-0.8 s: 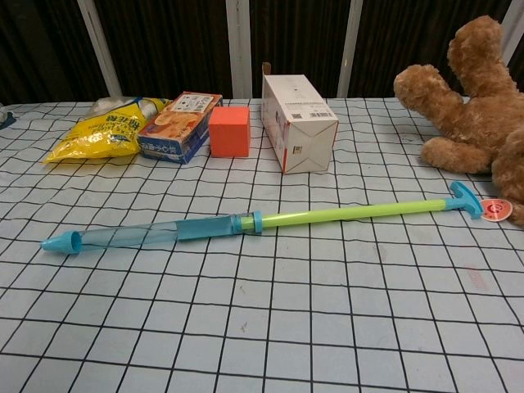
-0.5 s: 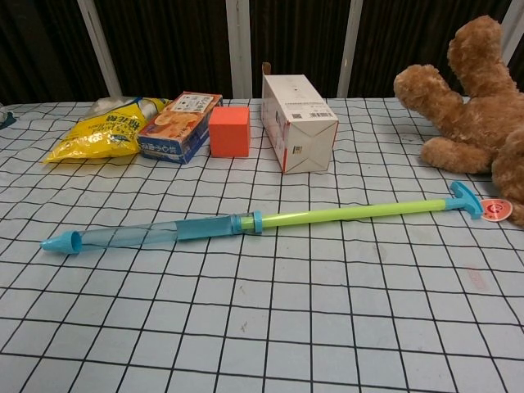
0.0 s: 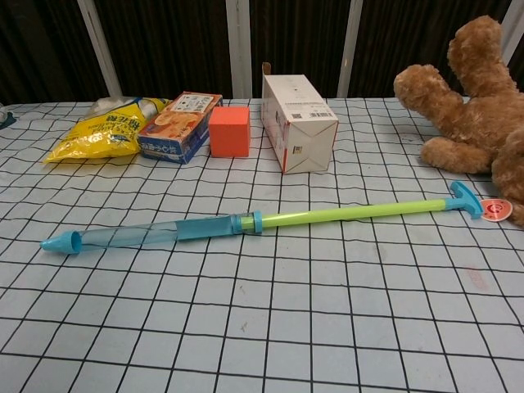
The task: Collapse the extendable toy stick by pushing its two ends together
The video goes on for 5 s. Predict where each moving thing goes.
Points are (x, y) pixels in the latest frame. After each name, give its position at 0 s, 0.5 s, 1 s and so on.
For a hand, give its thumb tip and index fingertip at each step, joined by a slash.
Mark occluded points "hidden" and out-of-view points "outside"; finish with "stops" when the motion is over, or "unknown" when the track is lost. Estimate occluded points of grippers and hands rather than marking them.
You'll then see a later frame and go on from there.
blue and green extendable toy stick: (260, 222) (260, 222) (260, 222) (260, 222) (260, 222) (261, 222) (262, 222) (269, 217) (302, 216) (312, 217) (314, 218)
right robot hand: outside outside (484, 201)/(461, 156) (454, 206)/(439, 171) (436, 212)/(430, 187) (436, 214)/(434, 194) (439, 214)/(439, 199) (448, 211)/(450, 195) (496, 213)/(498, 195) (511, 216)/(513, 198) (513, 218)/(515, 200)

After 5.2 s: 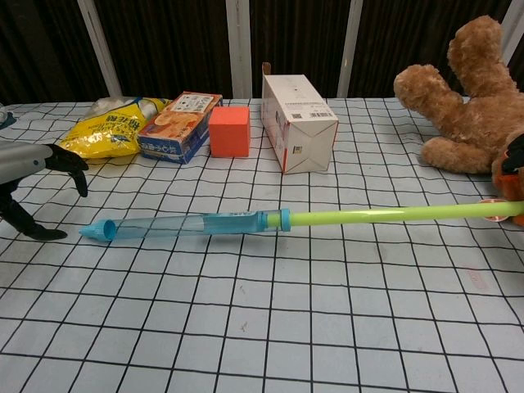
blue and green extendable toy stick: (314, 219) (313, 218) (311, 218) (312, 214) (314, 206) (311, 200) (303, 198) (295, 198) (285, 200) (281, 205) (288, 218)
left robot hand: (65, 235)/(84, 195) (100, 237)/(113, 207) (118, 243)/(128, 220) (118, 234)/(124, 220) (117, 225)/(123, 211) (118, 217)/(124, 204) (119, 211)/(126, 197) (125, 207)/(132, 193) (132, 210)/(139, 193) (139, 214)/(146, 197) (144, 228)/(153, 205)
right robot hand: (513, 219)/(515, 201) (510, 218)/(513, 200) (508, 218)/(512, 201) (509, 214)/(512, 196) (505, 207)/(507, 188) (487, 205)/(490, 185) (461, 207)/(464, 187) (432, 212)/(435, 191) (404, 213)/(408, 192) (388, 217)/(391, 196) (394, 227)/(396, 205)

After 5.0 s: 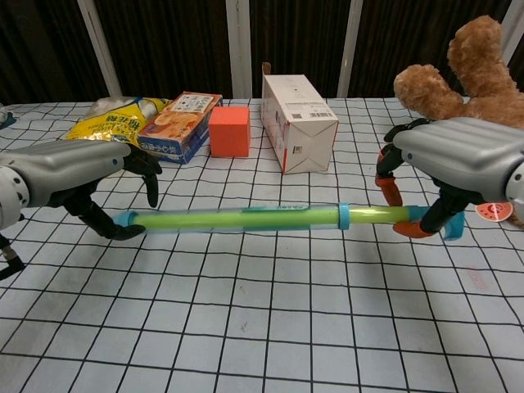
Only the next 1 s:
blue and green extendable toy stick: (288, 218) (278, 257) (277, 259)
left robot hand: (144, 228)/(153, 205) (120, 244)/(153, 166) outside
right robot hand: (394, 227)/(396, 205) (436, 223)/(391, 146) outside

